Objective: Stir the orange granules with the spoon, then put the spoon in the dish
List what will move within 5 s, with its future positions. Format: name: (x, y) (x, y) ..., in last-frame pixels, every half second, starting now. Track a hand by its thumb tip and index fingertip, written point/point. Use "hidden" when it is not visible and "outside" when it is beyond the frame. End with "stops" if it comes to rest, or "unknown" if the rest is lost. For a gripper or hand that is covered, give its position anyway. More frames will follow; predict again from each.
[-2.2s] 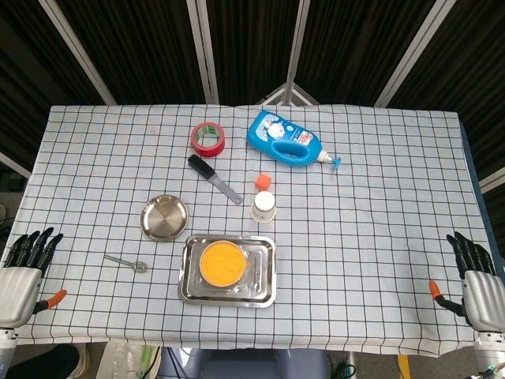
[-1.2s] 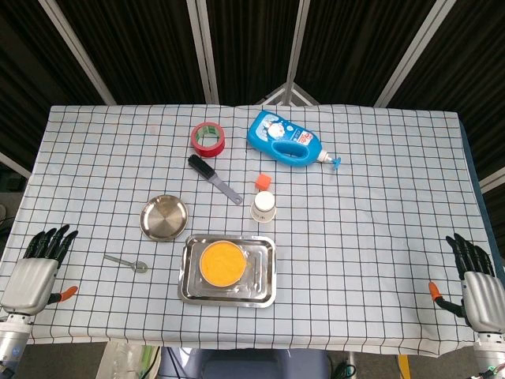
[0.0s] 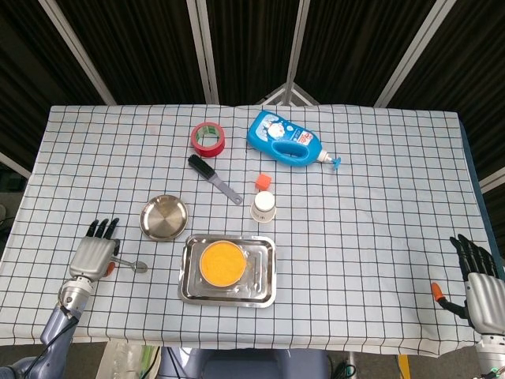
small metal spoon: (129, 264) (129, 264) (130, 263) (137, 259) (157, 249) (198, 253) (214, 257) stops
left robot hand: (113, 264)/(116, 253) (116, 264)/(118, 256) (118, 262)/(120, 255) (125, 258)/(127, 250) (143, 246)/(145, 238) (184, 250)/(187, 242) (201, 255)/(204, 247) (199, 255)/(202, 247) (190, 256)/(194, 245) (185, 257)/(190, 245) (194, 256)/(199, 247)

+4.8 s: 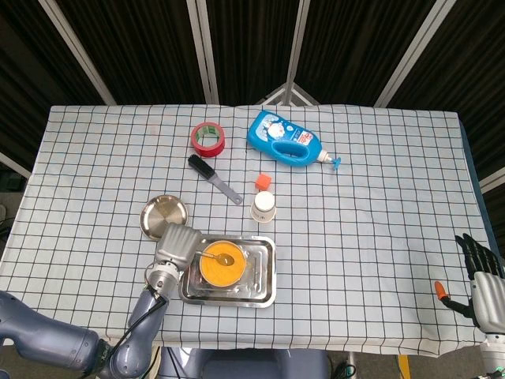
small metal spoon: (213, 256) (214, 257) (214, 257) (214, 257) (215, 257) (215, 257) (215, 257) (216, 258) (216, 251) (216, 242) (217, 238)
left robot hand: (191, 256)/(196, 246) (199, 256)/(203, 248) (201, 256)/(205, 248) (203, 256)/(207, 249) (204, 257)/(208, 249) (204, 257)/(208, 249) (205, 257)/(208, 249) (205, 256)/(209, 248) (205, 249)/(212, 242) (207, 239)/(216, 231) (208, 235)/(217, 227)

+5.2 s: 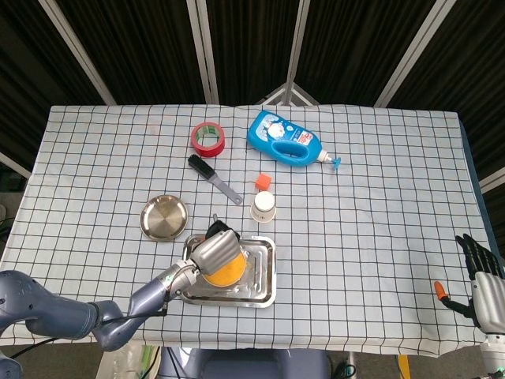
small metal spoon: (218, 236) (218, 235) (225, 246) (228, 254) (223, 249) (219, 245) (226, 254) (226, 258) (220, 254) (221, 255) (225, 260)
left robot hand: (208, 234)/(217, 226) (207, 231)/(218, 224) (215, 241)/(225, 235) (220, 247)/(229, 241) (214, 243)/(223, 236) (210, 240)/(219, 233) (218, 248)/(226, 241) (217, 251)/(226, 244) (211, 247)/(220, 240) (212, 248)/(221, 242) (216, 253)/(226, 247)

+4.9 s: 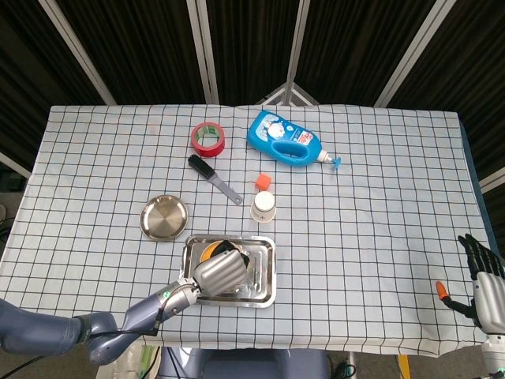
small metal spoon: (226, 261) (221, 253) (215, 245) (223, 256) (221, 251) (213, 244) (211, 241) (212, 244) (216, 248) (223, 253) (221, 253)
left robot hand: (217, 254)/(226, 248) (212, 248)/(222, 241) (206, 240)/(215, 233) (215, 249)/(223, 242) (212, 247)/(221, 239) (204, 240)/(212, 232) (201, 237)/(209, 229) (203, 240)/(211, 232) (207, 243)/(216, 236) (214, 248)/(223, 240) (212, 247)/(221, 240)

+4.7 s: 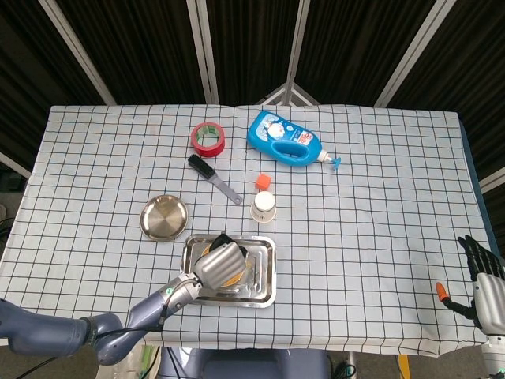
small metal spoon: (223, 253) (219, 253) (216, 249) (217, 248) (219, 249) (211, 242) (185, 229) (160, 219) (154, 219) stops
left robot hand: (215, 247)/(223, 240) (210, 247)/(219, 241) (207, 243)/(216, 236) (207, 242)/(217, 236) (208, 243)/(219, 237) (202, 237)/(211, 230) (173, 227)/(179, 220) (148, 222)/(153, 214) (142, 224)/(146, 216) (139, 225)/(139, 206) (91, 264)/(87, 216)

